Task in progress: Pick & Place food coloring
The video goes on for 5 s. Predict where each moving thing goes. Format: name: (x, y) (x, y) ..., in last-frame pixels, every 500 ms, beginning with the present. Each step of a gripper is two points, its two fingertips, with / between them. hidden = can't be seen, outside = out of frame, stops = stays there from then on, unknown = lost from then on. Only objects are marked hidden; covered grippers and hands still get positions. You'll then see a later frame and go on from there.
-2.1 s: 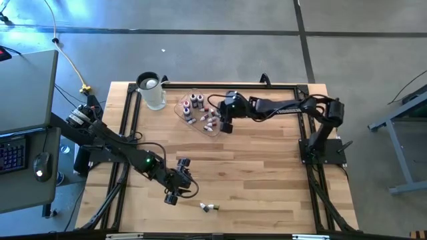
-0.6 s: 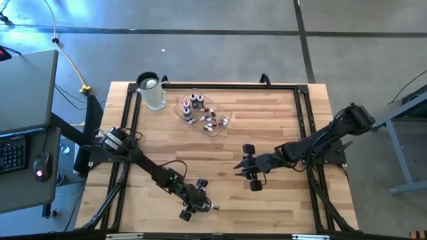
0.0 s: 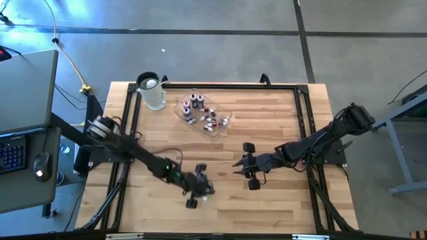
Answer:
green food coloring bottle: (206, 197) (195, 196) (197, 196) (200, 196) (200, 196) (199, 195) (199, 193) (198, 183) (195, 139) hidden hidden
robot's left gripper: (213, 191)/(212, 195) (206, 119)/(208, 123) (204, 115)/(206, 118) (209, 115)/(213, 120) (199, 126)/(202, 135) (189, 149)/(191, 159) stops
robot's right gripper: (234, 173)/(233, 167) (233, 170)/(232, 165) (233, 170)/(232, 165) (230, 173)/(229, 167) (209, 198)/(206, 194) (202, 201)/(198, 197) (201, 195)/(198, 191) (199, 194)/(197, 191) (194, 140)/(194, 136) (205, 113)/(206, 110) (208, 114)/(208, 111)

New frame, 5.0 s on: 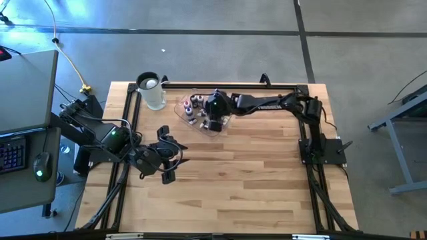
robot's left gripper: (188, 148)/(190, 159) (187, 149)/(189, 159) (153, 131)/(157, 140) (159, 157)/(156, 167) (155, 145)/(153, 155) (166, 146)/(165, 155) stops
robot's right gripper: (208, 114)/(208, 111) (211, 114)/(212, 108) (247, 115)/(249, 110) (265, 143)/(264, 137) (278, 141)/(278, 135) (271, 146)/(270, 140) stops

